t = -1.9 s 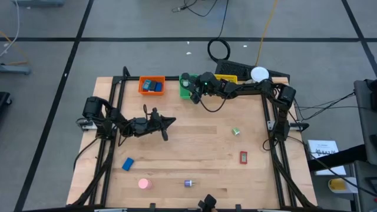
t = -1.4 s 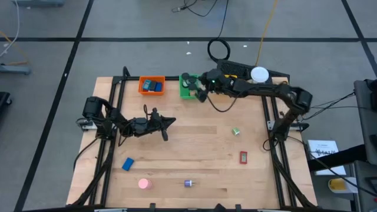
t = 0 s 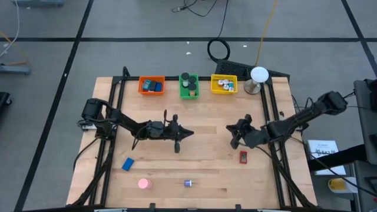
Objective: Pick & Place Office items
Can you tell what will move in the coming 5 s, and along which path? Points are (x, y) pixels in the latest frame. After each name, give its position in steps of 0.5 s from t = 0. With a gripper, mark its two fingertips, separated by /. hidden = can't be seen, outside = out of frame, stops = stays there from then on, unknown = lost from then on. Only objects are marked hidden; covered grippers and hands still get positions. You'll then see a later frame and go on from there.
purple thread spool: (188, 183) (188, 183) (188, 183) (188, 183) (188, 183) (188, 183) hidden hidden (197, 155) (197, 141) (195, 135)
robot's left gripper: (194, 133)/(194, 133) (194, 136)/(194, 137) (192, 157)/(192, 158) (187, 172)/(188, 178) (188, 176)/(190, 187) (186, 178)/(188, 188) (187, 178)/(189, 186) (188, 174)/(189, 179) (196, 159)/(197, 164) (198, 138)/(198, 143) (196, 132)/(197, 137)
robot's right gripper: (226, 127)/(226, 127) (231, 130)/(232, 129) (228, 128)/(228, 128) (228, 134)/(228, 134) (224, 146)/(224, 146) (225, 154)/(225, 154) (225, 154)/(225, 154) (224, 150)/(224, 150) (218, 145)/(218, 145) (204, 143)/(204, 141) (200, 133)/(204, 130)

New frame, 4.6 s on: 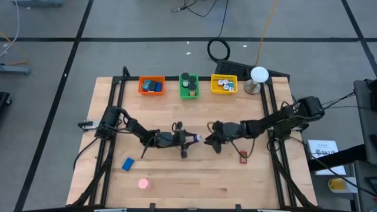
robot's left gripper: (197, 136)/(198, 140) (196, 132)/(197, 137) (195, 131)/(196, 135) (193, 128)/(197, 137) (193, 129)/(195, 136) (194, 132)/(195, 135) stops
robot's right gripper: (204, 143)/(205, 140) (199, 133)/(203, 130) (192, 134)/(195, 132) (193, 134)/(195, 132) (207, 120)/(210, 116) (218, 90)/(220, 86) stops

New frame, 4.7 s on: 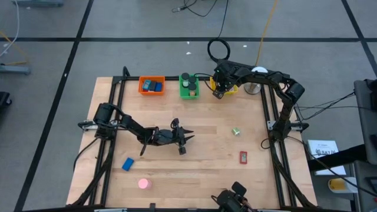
robot's left gripper: (194, 132)/(195, 135) (194, 132)/(195, 135) (194, 131)/(195, 135) (195, 131)/(196, 134) (190, 124)/(191, 128) (171, 129)/(172, 132) (157, 141)/(159, 144) (139, 156)/(140, 156) (130, 162)/(138, 164) (124, 163)/(133, 166) (123, 162)/(131, 165)
robot's right gripper: (217, 89)/(220, 85) (218, 88)/(222, 84) (222, 86)/(225, 82) (226, 101)/(227, 101) (221, 112)/(221, 112) (223, 116)/(223, 115) stops

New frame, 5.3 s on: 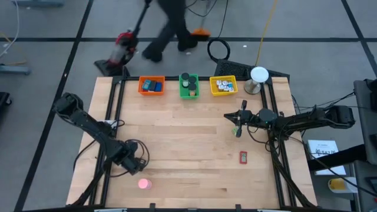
robot's left gripper: (125, 161)/(133, 164) (122, 161)/(131, 165) (126, 161)/(129, 162) (139, 140)/(141, 141) (166, 128)/(167, 129) (172, 135)/(174, 136) (167, 135)/(170, 137) (164, 130)/(171, 135) (163, 133)/(171, 138) (163, 133)/(169, 137) (158, 126)/(162, 128)

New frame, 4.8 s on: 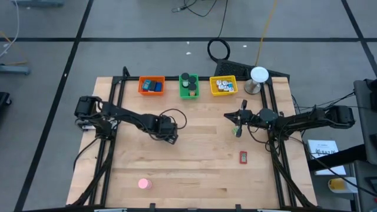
robot's left gripper: (163, 132)/(167, 135) (151, 104)/(155, 105) (150, 87)/(154, 87) (148, 84)/(152, 83) (150, 84)/(154, 85) (149, 84)/(154, 84) (150, 85)/(155, 85) (148, 83)/(155, 84) (161, 90)/(163, 92) (173, 127)/(173, 127) (161, 149)/(161, 150)
robot's right gripper: (224, 115)/(224, 114) (224, 115)/(224, 114) (224, 115)/(224, 114) (224, 115)/(224, 114) (224, 115)/(224, 114) (224, 115)/(224, 114) (224, 115)/(224, 114) (224, 115)/(224, 114) (224, 115)/(224, 114) (224, 114)/(224, 114) (225, 132)/(225, 132)

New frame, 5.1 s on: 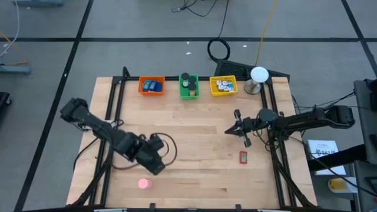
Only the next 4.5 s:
robot's left gripper: (159, 155)/(159, 155) (155, 179)/(162, 186) (141, 186)/(152, 192) (138, 182)/(150, 187) (135, 179)/(150, 186) (138, 181)/(152, 188) (142, 182)/(149, 186) (158, 128)/(164, 133) (170, 92)/(176, 95) (178, 83)/(183, 86)
robot's right gripper: (225, 132)/(225, 132) (223, 134)/(223, 134) (223, 138)/(223, 138) (224, 138)/(224, 138) (224, 138)/(224, 138) (224, 138)/(224, 138) (224, 138)/(224, 138) (222, 122)/(222, 122) (220, 115)/(220, 115) (220, 115)/(220, 115)

